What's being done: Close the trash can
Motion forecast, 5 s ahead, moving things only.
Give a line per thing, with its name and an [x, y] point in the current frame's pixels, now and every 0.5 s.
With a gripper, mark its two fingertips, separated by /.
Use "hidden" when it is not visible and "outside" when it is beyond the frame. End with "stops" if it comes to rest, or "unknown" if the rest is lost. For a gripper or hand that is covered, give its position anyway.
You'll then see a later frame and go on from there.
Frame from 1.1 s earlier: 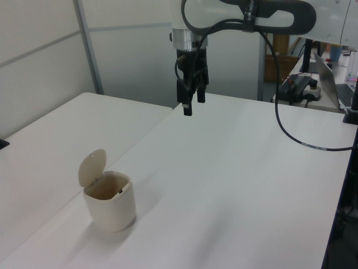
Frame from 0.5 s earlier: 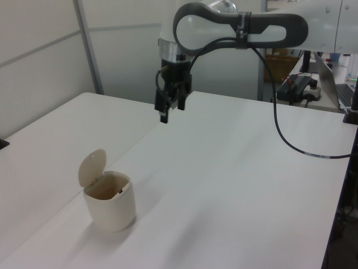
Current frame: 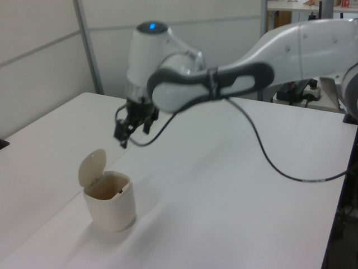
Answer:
cream trash can lid: [92, 168] [92, 168] [92, 168] [95, 170] [103, 177] [107, 184] stops
gripper: [146, 133]/[125, 146] [115, 136]/[97, 142] [96, 133]/[91, 135] [93, 151]/[92, 151] [104, 176]/[104, 177] [112, 186]/[112, 186] [110, 171]/[110, 171] [157, 145]/[155, 148] [195, 125]/[185, 136] [200, 117]/[185, 132] [200, 117]/[186, 132]

